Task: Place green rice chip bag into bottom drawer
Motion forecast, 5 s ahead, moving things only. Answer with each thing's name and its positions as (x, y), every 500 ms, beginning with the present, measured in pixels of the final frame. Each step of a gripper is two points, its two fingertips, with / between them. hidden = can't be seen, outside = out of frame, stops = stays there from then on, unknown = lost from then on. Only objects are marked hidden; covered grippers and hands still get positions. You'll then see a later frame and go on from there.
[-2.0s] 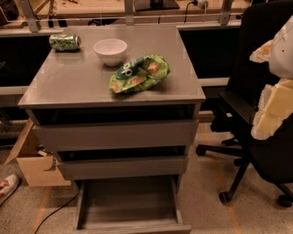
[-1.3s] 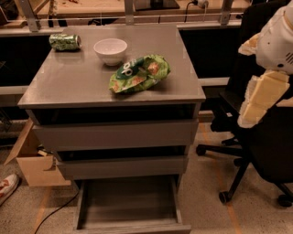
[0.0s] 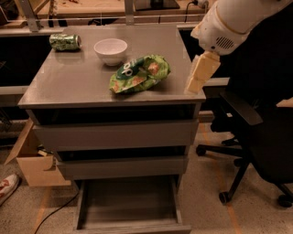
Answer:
green rice chip bag: (140, 75) (140, 75) (140, 75) (140, 75) (140, 75) (139, 75) (138, 75) (142, 76) (148, 78) (160, 89) (165, 94)
robot gripper: (190, 93)/(192, 34) (177, 91)/(180, 37) (168, 89)/(171, 39) (162, 90)/(166, 44) (157, 91)/(160, 48) (154, 87)/(156, 54) (151, 83)/(152, 60) (155, 80)/(155, 69) (161, 77)/(160, 66) (176, 88)/(174, 75) (181, 92)/(179, 79)

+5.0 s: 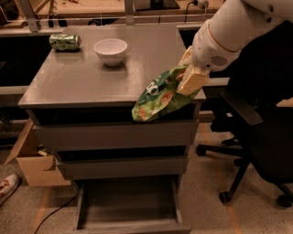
green rice chip bag: (165, 94) (159, 108) (152, 133) (142, 164) (140, 174) (140, 182) (142, 193) (142, 196) (142, 196) (139, 196) (136, 197)
robot gripper: (181, 92)/(179, 79) (176, 106)/(174, 93) (167, 132)/(166, 120) (158, 165)/(157, 155) (155, 176)/(155, 167) (154, 185)/(154, 176) (154, 198)/(155, 190) (153, 201)/(154, 194) (152, 201)/(153, 193) (148, 201)/(149, 194) (143, 201)/(145, 194)

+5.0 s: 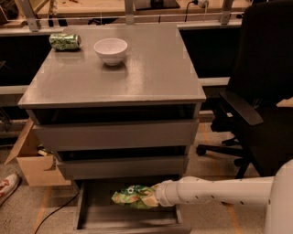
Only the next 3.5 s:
green rice chip bag: (136, 197) (132, 197) (129, 195) (128, 195) (126, 195) (128, 198) (132, 206) (133, 207)
robot gripper: (143, 201)/(145, 194) (139, 201)/(141, 194) (136, 199)/(137, 193) (135, 199)/(136, 193) (133, 199)/(135, 193) (132, 200)/(136, 192) (130, 202)/(140, 188) (126, 209)/(147, 181)

